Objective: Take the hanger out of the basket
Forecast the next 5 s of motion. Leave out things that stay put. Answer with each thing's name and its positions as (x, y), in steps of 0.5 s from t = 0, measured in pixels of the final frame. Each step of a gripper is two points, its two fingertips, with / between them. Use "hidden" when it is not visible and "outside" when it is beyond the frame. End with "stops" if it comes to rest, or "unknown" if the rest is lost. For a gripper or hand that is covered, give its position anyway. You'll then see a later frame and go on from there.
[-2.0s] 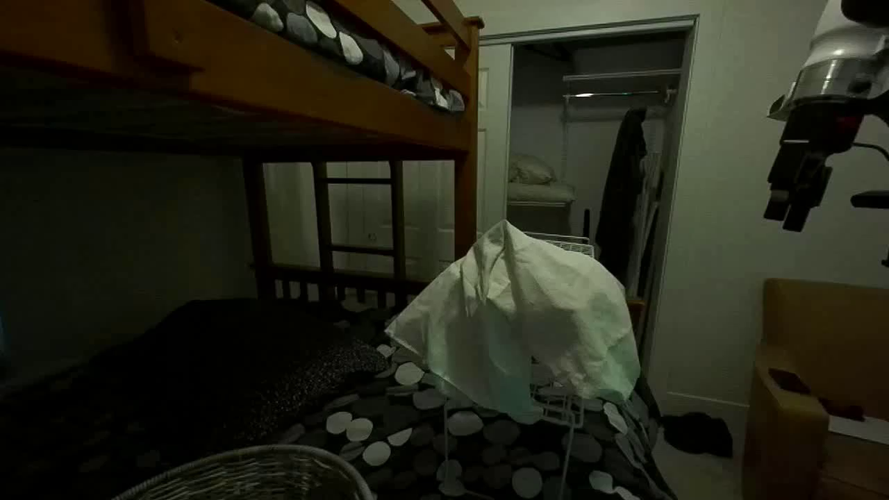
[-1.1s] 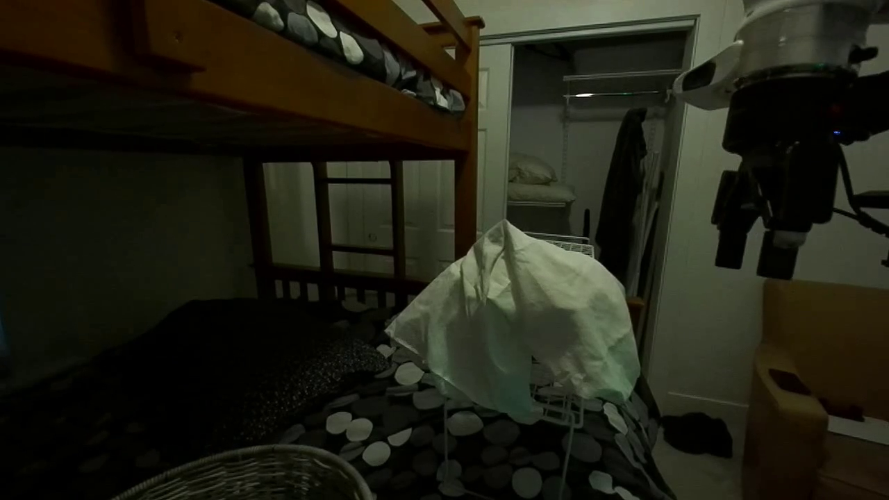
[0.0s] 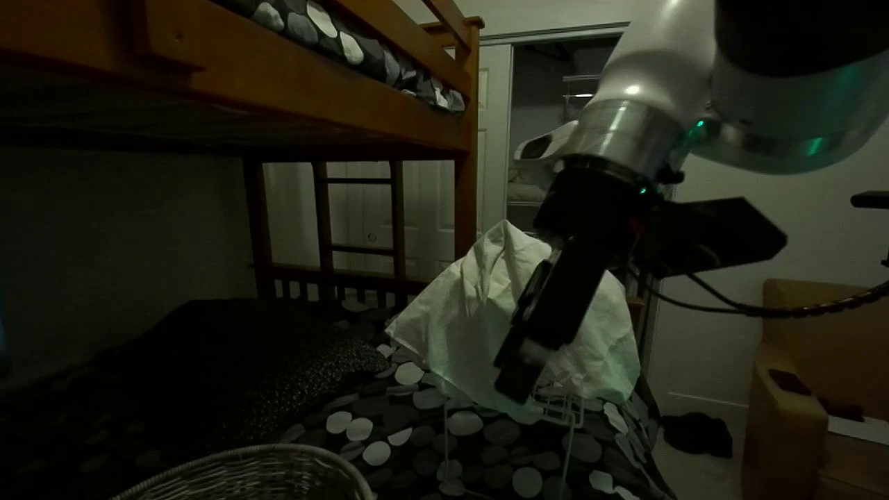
black clothes hanger: hidden hidden hidden hidden hidden hidden hidden hidden hidden (3, 347) (99, 346)
gripper: (508, 369)/(515, 393) (406, 471)/outside (323, 430)/(278, 499) outside outside outside outside outside outside (59, 324)/(53, 329) (193, 195)/(191, 200)

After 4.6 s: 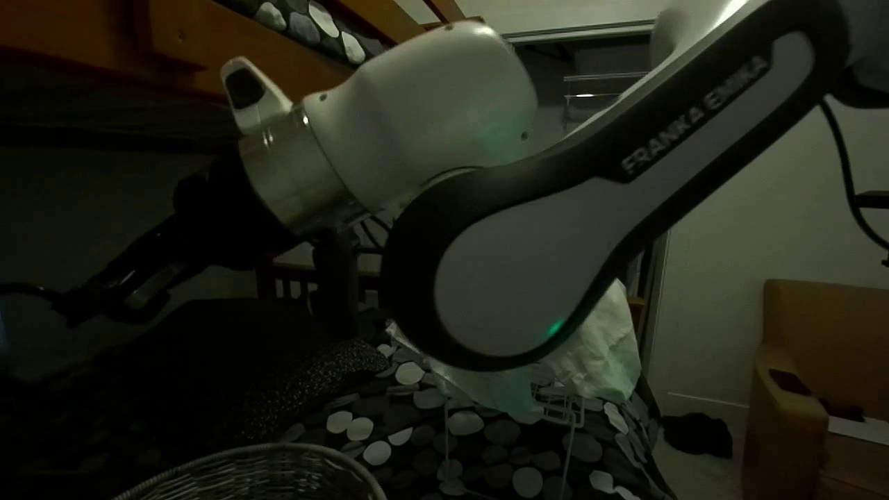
black clothes hanger: (3, 347) (123, 346) (243, 344) (254, 332) (294, 233) (460, 124) (513, 103) (552, 119) (562, 135) (542, 164) (541, 197)
gripper: (72, 307)/(67, 312) (241, 166)/(240, 171) (322, 208)/(322, 214) (373, 202)/(373, 207) (410, 90)/(409, 92) outside outside (584, 35)/(583, 38) (573, 46)/(571, 49) (545, 101)/(544, 103) (547, 148)/(546, 151)

